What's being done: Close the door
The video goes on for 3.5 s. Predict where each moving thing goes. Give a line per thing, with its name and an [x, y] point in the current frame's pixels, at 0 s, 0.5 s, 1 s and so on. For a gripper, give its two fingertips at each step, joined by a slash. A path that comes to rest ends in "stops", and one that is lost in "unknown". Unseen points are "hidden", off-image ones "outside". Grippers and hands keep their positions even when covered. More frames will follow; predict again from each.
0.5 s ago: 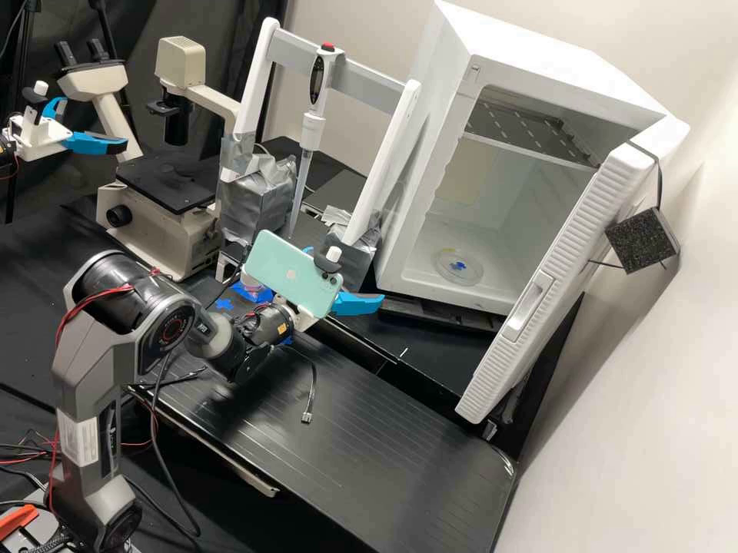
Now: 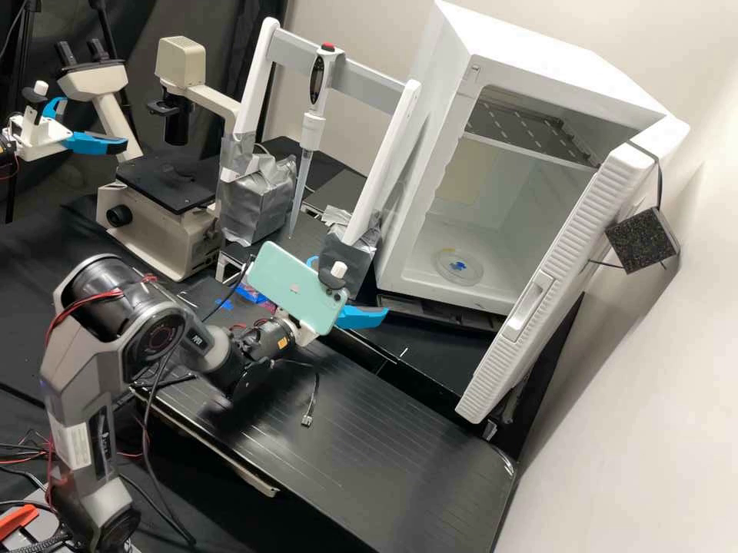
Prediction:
white incubator door: [575, 263] [575, 263] [575, 263] [575, 263] [570, 257] [544, 231] [527, 213] [522, 207]
robot's right gripper: [390, 318]/[310, 257] [446, 373]/[370, 273] [498, 444]/[436, 321] [525, 423]/[455, 316] [500, 396]/[425, 298] [434, 324]/[345, 247] [412, 284]/[315, 222] [411, 264]/[313, 209]

